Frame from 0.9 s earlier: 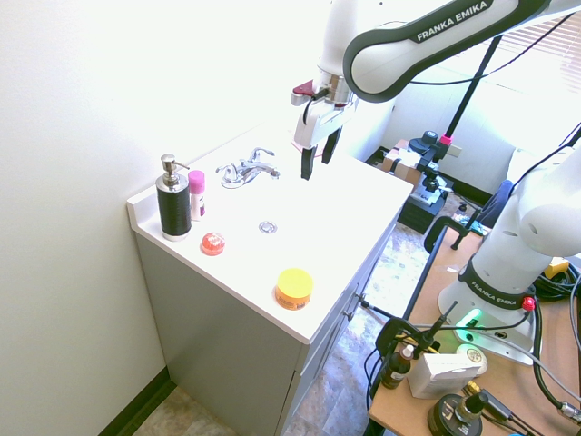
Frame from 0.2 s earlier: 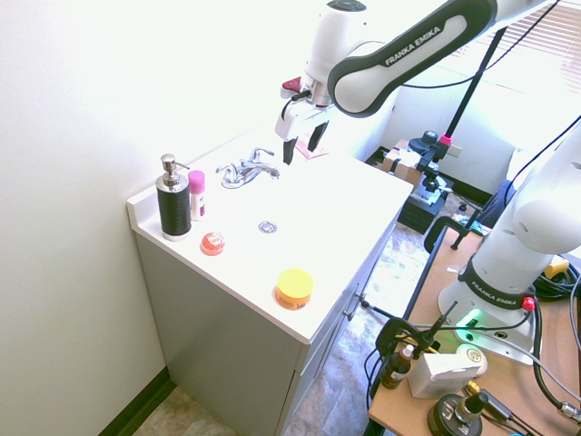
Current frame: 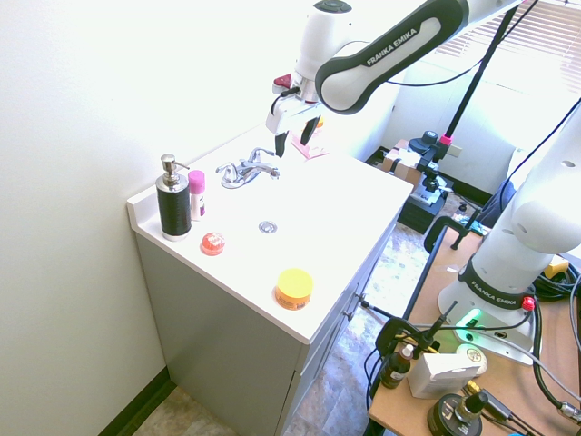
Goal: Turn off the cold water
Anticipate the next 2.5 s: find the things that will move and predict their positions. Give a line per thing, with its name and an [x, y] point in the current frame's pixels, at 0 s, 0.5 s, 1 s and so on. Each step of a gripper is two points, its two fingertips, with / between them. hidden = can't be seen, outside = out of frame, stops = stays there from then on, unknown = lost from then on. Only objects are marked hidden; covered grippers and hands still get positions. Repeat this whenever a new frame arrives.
robot gripper: [280, 157]/[303, 144] [273, 158]/[296, 144] [276, 154]/[299, 141] [272, 150]/[295, 137] [269, 146]/[291, 134] [268, 146]/[290, 134]

